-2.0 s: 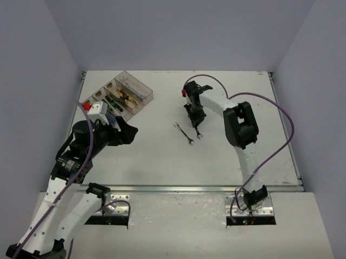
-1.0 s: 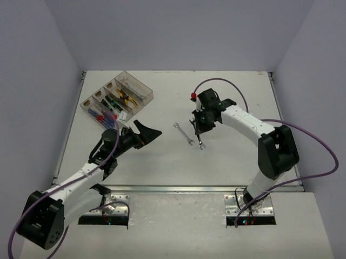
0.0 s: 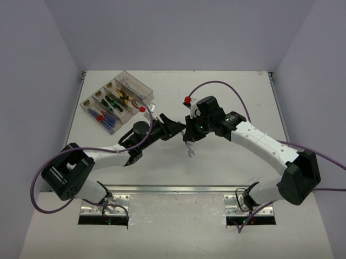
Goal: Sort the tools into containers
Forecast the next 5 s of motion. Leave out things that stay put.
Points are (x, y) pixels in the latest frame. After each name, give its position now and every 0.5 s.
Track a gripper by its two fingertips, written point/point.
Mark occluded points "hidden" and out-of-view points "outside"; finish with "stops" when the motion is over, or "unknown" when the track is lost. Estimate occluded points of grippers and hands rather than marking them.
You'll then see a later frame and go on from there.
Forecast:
silver open-end wrench: (186, 139) (185, 138) (148, 95) (134, 84) (136, 92) stops
robot's left gripper: (182, 127)/(186, 126) (185, 124)/(185, 124) (140, 83)/(141, 83) (125, 74)/(125, 74) (122, 78)/(133, 67) (124, 95)/(137, 85) (128, 131)/(143, 128) (125, 130)/(141, 130) (138, 136)/(151, 134) (159, 136)/(167, 132) (173, 129)/(178, 126)
robot's right gripper: (184, 139)/(184, 139) (182, 141)/(191, 136) (204, 140)/(222, 138) (204, 144)/(222, 142) (203, 145)/(220, 143) (190, 143)/(206, 140) (182, 133)/(188, 130) (184, 133)/(186, 132) (186, 139)/(186, 139) (184, 137)/(184, 137) (178, 140)/(178, 140)

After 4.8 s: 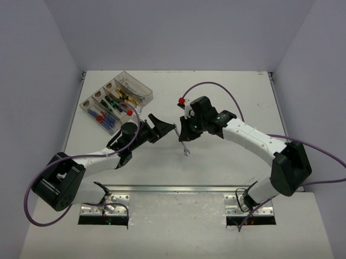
silver open-end wrench: (181, 139) (179, 140) (149, 101) (133, 84) (135, 92) stops
robot's left gripper: (168, 131)/(175, 127) (179, 128)/(179, 128) (152, 103)/(153, 103) (126, 72)/(126, 72) (121, 82)/(132, 71) (110, 80)/(127, 71) (115, 116)/(136, 116) (92, 123)/(113, 118) stops
robot's right gripper: (180, 139)/(180, 139) (177, 140)/(177, 140) (192, 138)/(209, 133) (202, 148)/(219, 144) (201, 146)/(219, 142) (208, 136)/(227, 133) (226, 137)/(247, 135) (226, 141)/(247, 138) (226, 139)/(247, 136) stops

